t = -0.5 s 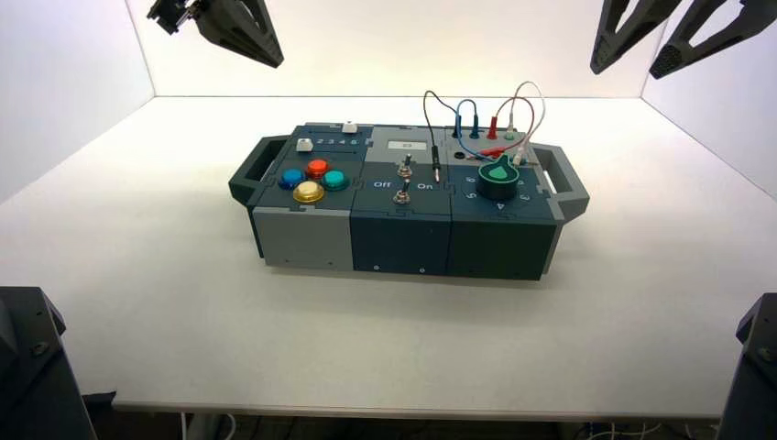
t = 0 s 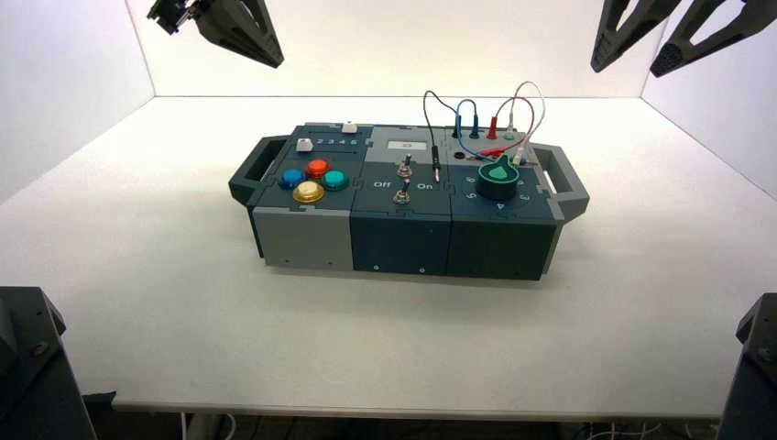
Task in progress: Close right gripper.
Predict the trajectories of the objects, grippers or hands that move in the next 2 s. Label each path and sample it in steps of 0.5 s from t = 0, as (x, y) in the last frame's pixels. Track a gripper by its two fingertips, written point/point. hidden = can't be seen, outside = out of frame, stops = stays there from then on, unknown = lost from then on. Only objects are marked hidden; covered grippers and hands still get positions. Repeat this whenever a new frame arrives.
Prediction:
robot's right gripper: (584, 48)/(682, 62) (587, 39)/(686, 55) (618, 32)/(661, 41) (639, 38)/(640, 38) (640, 35)/(640, 36)

